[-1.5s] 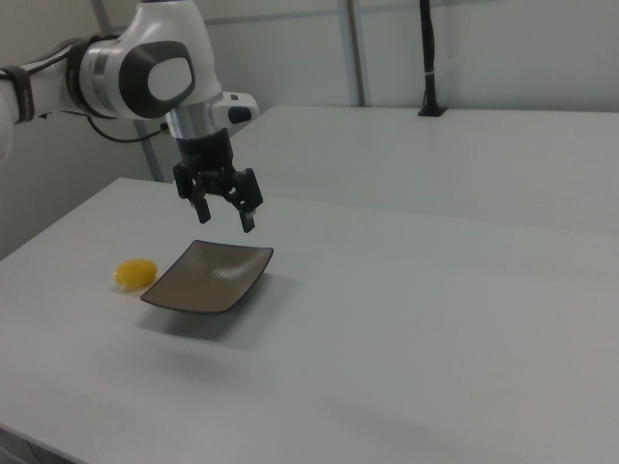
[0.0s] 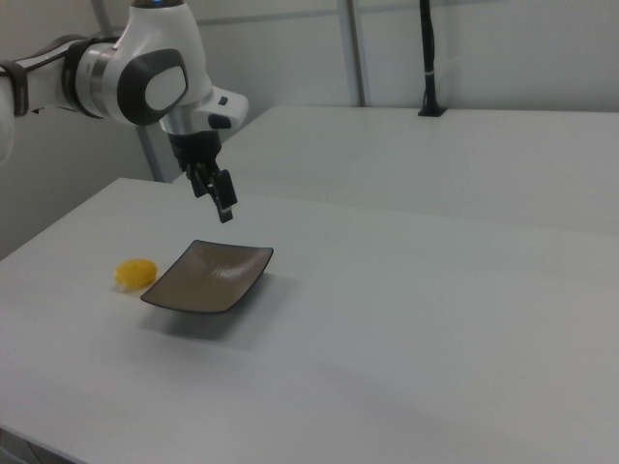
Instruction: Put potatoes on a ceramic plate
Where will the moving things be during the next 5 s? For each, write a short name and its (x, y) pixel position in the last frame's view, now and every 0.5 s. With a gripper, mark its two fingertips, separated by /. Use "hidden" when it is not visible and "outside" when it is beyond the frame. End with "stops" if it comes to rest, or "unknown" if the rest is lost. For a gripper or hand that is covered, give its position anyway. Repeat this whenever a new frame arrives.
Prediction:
yellow potato: (136, 274) (136, 274) (136, 274) (136, 274) (136, 274) (139, 265) (143, 253) (155, 246) (179, 246) (205, 251) (206, 262)
gripper: (226, 220)/(203, 197) (172, 214)/(165, 184) (144, 229)/(149, 197) (126, 259)/(131, 229) (129, 279)/(134, 251) (137, 289)/(140, 270) (144, 278)/(145, 259) (159, 255)/(156, 236) (191, 258)/(186, 241) (196, 257)/(190, 236) (202, 261)/(188, 243)

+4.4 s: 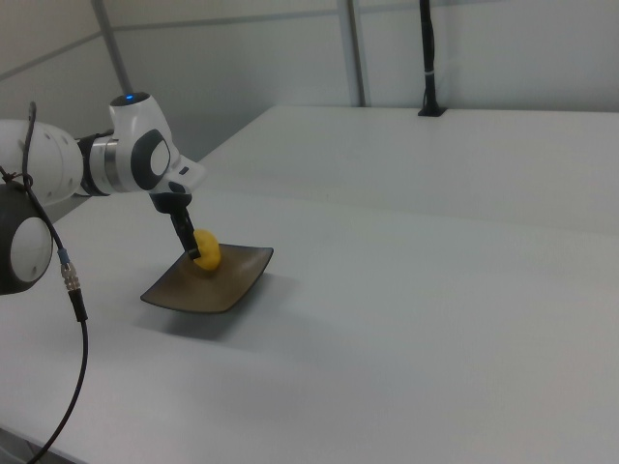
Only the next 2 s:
yellow potato: (205, 249) (206, 260) (207, 271) (207, 277) (208, 277)
gripper: (196, 257)/(190, 237) (202, 261)/(190, 242) (218, 263)/(190, 254) (231, 250)/(199, 243) (224, 233)/(190, 219)

